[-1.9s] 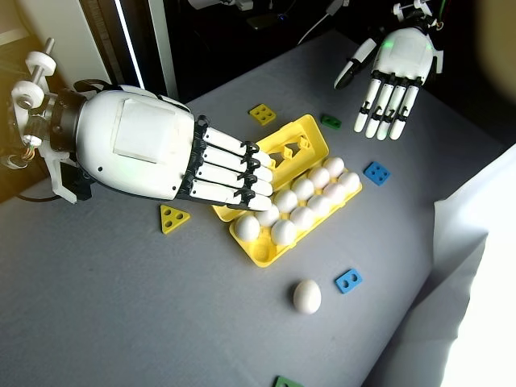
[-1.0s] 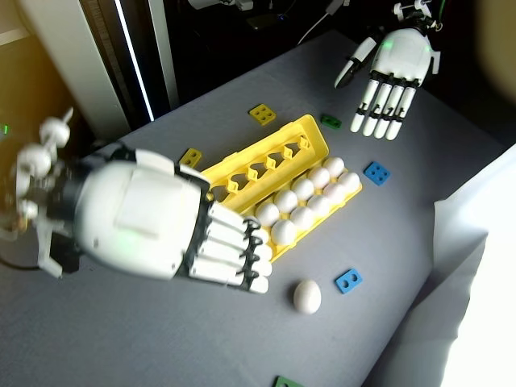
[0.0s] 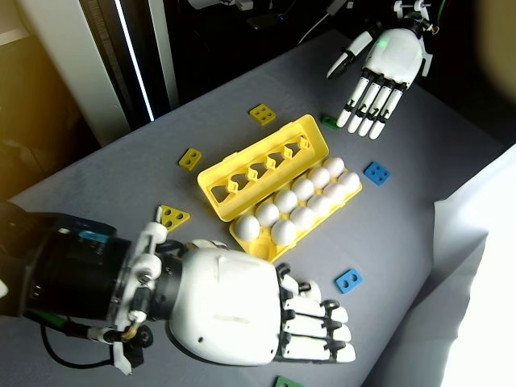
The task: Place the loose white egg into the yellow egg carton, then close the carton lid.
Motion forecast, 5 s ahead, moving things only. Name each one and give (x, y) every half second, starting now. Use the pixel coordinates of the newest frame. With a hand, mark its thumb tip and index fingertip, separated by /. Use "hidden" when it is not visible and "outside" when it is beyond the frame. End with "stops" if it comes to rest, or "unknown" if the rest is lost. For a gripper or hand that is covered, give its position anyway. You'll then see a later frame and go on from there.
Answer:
left robot hand: (234, 258)/(311, 289) (257, 275)/(313, 281) (278, 288)/(326, 285) (294, 287)/(337, 283) (299, 291)/(338, 287) (292, 293)/(329, 287) (295, 290)/(330, 285) (292, 291)/(326, 284) (289, 291)/(321, 283) (289, 291)/(320, 283) (290, 296)/(321, 288)
right robot hand: (328, 77)/(339, 125) (325, 67)/(327, 114) (319, 65)/(320, 113) (316, 65)/(316, 114) (316, 67)/(315, 116) (318, 69)/(316, 117) stops

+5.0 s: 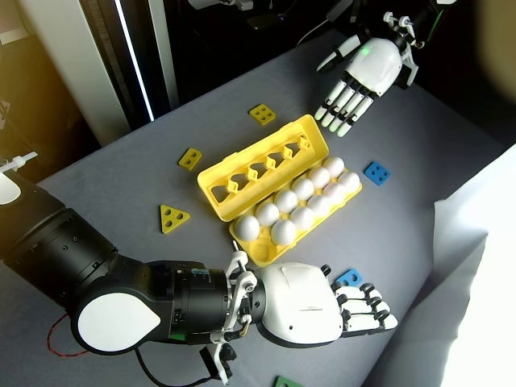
white egg: hidden hidden hidden hidden hidden hidden hidden (291, 260) (281, 252) (268, 243) (260, 239)
left robot hand: (290, 296)/(321, 288) (290, 297)/(320, 289) (291, 296)/(319, 288) (293, 296)/(319, 288) (293, 296)/(319, 289) (291, 296)/(318, 290) (281, 289)/(311, 289) (275, 263)/(308, 267) (263, 251)/(297, 257) (251, 243)/(283, 250) (242, 239)/(274, 248)

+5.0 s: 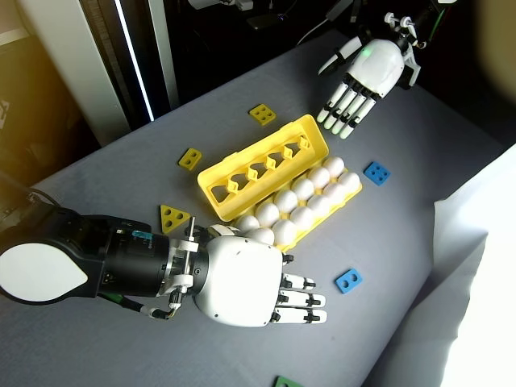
yellow egg carton: (280, 189) (280, 189) (280, 189) (280, 189) (280, 189) (280, 189) (280, 189) (280, 189) (280, 189) (280, 189) (288, 196)
left robot hand: (242, 239)/(274, 248) (244, 237)/(277, 246) (247, 235)/(279, 243) (244, 234)/(281, 244) (240, 216)/(290, 233) (226, 187)/(292, 213) (204, 151)/(290, 189) (192, 141)/(285, 189) (185, 146)/(277, 206) (179, 152)/(269, 223) (178, 153)/(268, 227)
right robot hand: (319, 74)/(319, 121) (320, 74)/(320, 121) (320, 74)/(320, 121) (320, 74)/(320, 121) (321, 75)/(321, 121) (315, 75)/(314, 120) (304, 75)/(302, 120) (300, 76)/(299, 119) (300, 76)/(302, 119) (300, 77)/(304, 119) (308, 81)/(314, 127)

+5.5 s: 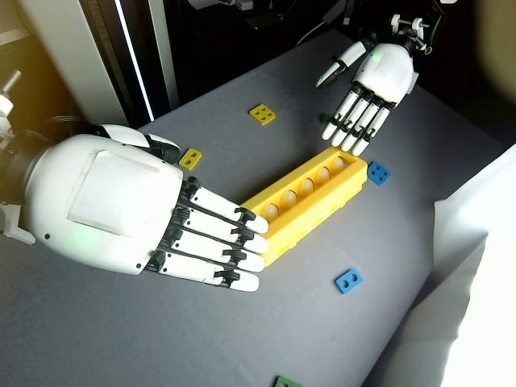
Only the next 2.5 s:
left robot hand: (178, 153)/(268, 227) (179, 151)/(267, 223) (179, 149)/(266, 219) (180, 146)/(265, 214) (179, 141)/(265, 206) (178, 136)/(265, 198)
right robot hand: (318, 86)/(325, 138) (325, 72)/(333, 123) (333, 58)/(342, 107) (339, 47)/(348, 95) (336, 46)/(346, 94) (333, 45)/(344, 93)

